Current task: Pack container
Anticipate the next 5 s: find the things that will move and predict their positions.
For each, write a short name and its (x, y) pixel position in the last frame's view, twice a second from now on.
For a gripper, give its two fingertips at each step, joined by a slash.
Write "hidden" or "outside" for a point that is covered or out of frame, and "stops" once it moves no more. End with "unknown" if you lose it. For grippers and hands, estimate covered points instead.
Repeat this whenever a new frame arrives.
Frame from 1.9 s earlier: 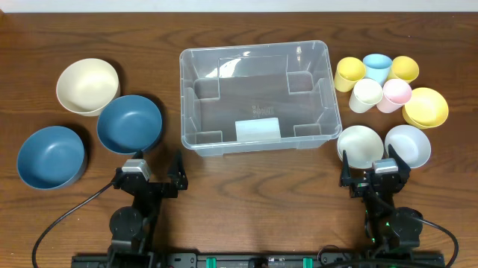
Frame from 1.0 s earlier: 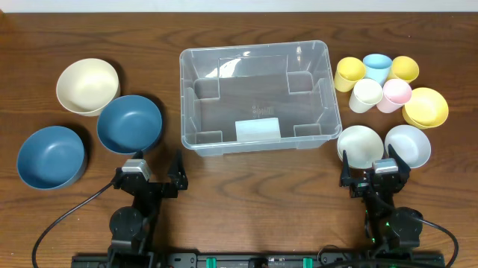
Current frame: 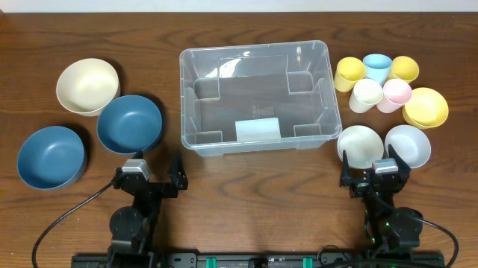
small grey bowl: (407, 147) (407, 147) (407, 147) (407, 147) (407, 147) (407, 147) (407, 147) (407, 147) (407, 147) (411, 142) (422, 132)
robot's right gripper: (345, 151)/(387, 146) (345, 151)/(387, 146) (352, 144)/(396, 143) (379, 121)/(431, 123) (355, 102)/(400, 102) (392, 112)/(432, 135) (419, 154)/(445, 185) (416, 156)/(432, 182) (417, 161)/(423, 172) (419, 168)/(419, 168) (415, 171)/(415, 171)

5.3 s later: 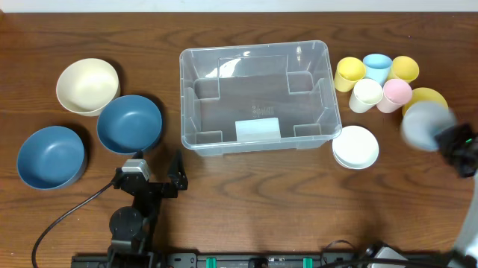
small grey bowl: (428, 126) (360, 82) (291, 79) (283, 80) (286, 86) stops
robot's right gripper: (450, 139)/(450, 139) (365, 81)/(365, 81) (309, 72)/(309, 72) (304, 81)/(304, 81) (304, 79)/(310, 79) (299, 74)/(311, 73) (303, 57)/(329, 58) (391, 95)/(420, 107) (376, 140)/(395, 153) (364, 163)/(376, 171) (367, 173)/(367, 173)

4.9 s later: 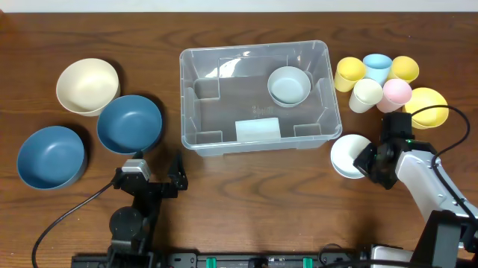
small white bowl: (353, 156) (363, 136) (362, 112) (314, 83) (285, 77) (286, 83) stops
robot's right gripper: (367, 171)/(367, 172) (381, 173)/(381, 173) (376, 110)/(376, 110) (325, 75)/(325, 75) (297, 83)/(297, 83) (296, 80)/(311, 81) (285, 79)/(310, 80) (367, 60)/(404, 76) (468, 103)/outside (437, 122)/(457, 154) (441, 114)/(455, 135)

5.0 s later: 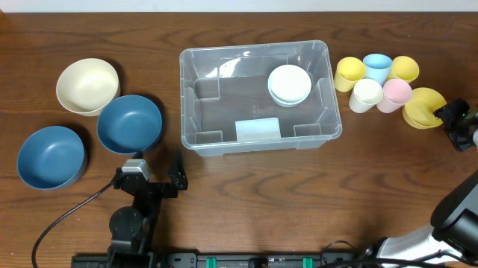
small yellow bowl: (425, 108) (426, 116) (422, 123) (435, 64) (318, 53) (294, 64) (294, 83) stops
robot's right gripper: (441, 114)/(455, 135) (435, 133)/(435, 133) (433, 140)/(433, 140) (451, 63)/(451, 63) (321, 54)/(321, 54) (308, 69)/(309, 69) (286, 75)/(319, 81) (287, 59)/(324, 65) (350, 82)/(389, 95) (355, 111)/(395, 123) (349, 119)/(388, 131)

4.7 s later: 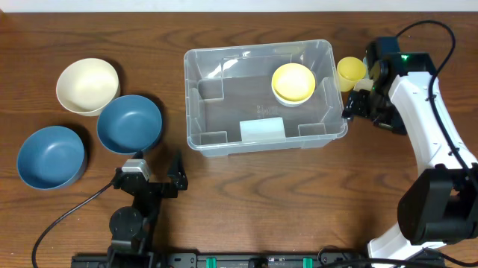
pink cup: hidden hidden hidden (394, 96) (394, 96) (393, 97) (399, 107) (408, 94) (361, 70) (290, 96) (276, 113)
robot's right gripper: (353, 119)/(391, 131) (344, 120)/(382, 131) (341, 115)/(379, 126) (384, 90)/(416, 108) (397, 94)/(425, 113) (399, 103)/(417, 115) (412, 114)/(412, 114) (431, 102)/(431, 102) (369, 69)/(369, 69) (295, 98)/(295, 98) (288, 113)/(288, 113)

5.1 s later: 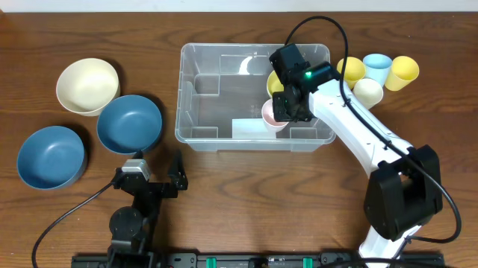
robot's right gripper: (289, 113)/(289, 113) (292, 121)/(292, 121) (291, 118)/(291, 118) (283, 119)/(297, 119) (282, 99)/(299, 99) (333, 57)/(355, 63) (378, 48)/(395, 58) (384, 61)/(399, 70) (380, 66)/(394, 75) (380, 68)/(392, 76) (383, 72)/(386, 73)

